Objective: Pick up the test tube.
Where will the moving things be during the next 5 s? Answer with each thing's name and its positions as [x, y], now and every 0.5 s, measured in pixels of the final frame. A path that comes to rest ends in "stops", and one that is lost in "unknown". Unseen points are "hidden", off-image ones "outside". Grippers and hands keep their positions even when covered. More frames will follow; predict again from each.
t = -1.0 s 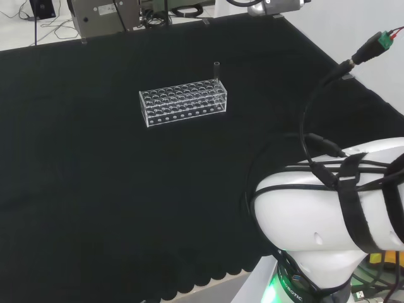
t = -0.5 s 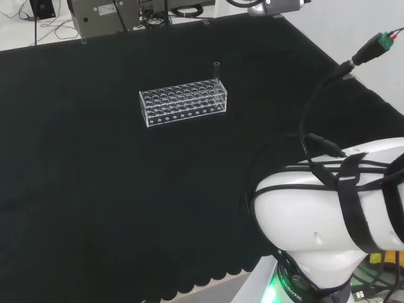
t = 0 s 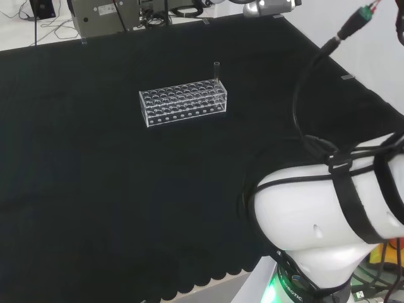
robot's hand: outside outside [193, 6] [195, 23] [202, 32] [212, 46] [215, 61] [211, 71] [211, 74] [212, 74] [208, 76]

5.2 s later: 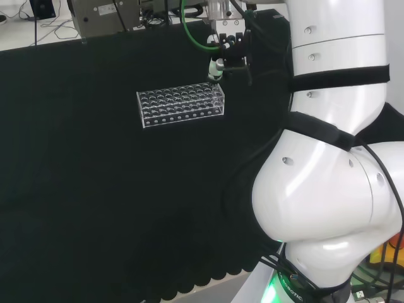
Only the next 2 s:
clear test tube: [215, 83] [216, 80] [217, 74] [217, 67] [218, 61]
robot's hand: [210, 77] [211, 75] [212, 67] [213, 60] [213, 48]

